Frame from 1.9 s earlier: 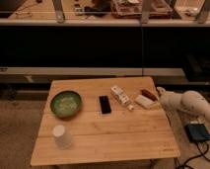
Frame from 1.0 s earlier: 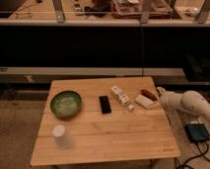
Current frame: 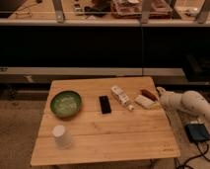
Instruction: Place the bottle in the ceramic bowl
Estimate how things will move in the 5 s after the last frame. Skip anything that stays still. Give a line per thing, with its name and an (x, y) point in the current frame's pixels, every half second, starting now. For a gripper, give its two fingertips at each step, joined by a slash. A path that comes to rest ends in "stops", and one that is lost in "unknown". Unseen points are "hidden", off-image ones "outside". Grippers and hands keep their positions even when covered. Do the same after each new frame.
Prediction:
robot's right gripper: (146, 104)/(155, 88) (146, 104)/(155, 88) (146, 101)/(153, 83) (138, 97)/(142, 78) (135, 96)/(138, 76) (133, 94)/(136, 73) (130, 93)/(133, 73) (130, 93)/(133, 72) (130, 95)/(130, 75) (124, 97)/(125, 78) (124, 98)/(128, 80)

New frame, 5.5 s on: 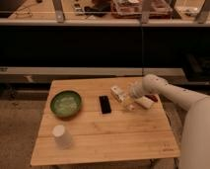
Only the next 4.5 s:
clear plastic bottle with white label: (122, 97) (122, 97) (122, 96) (118, 91) (101, 85) (81, 90) (73, 91) (69, 92) (66, 94) (65, 95)
robot's right gripper: (120, 102)/(124, 85) (116, 104)/(121, 88) (117, 99)/(121, 90) (117, 92)/(117, 90) (103, 86)/(103, 85) (83, 90)/(82, 89) (75, 91)/(75, 90) (71, 92)/(71, 91) (68, 94)/(67, 92) (69, 100)/(65, 91)

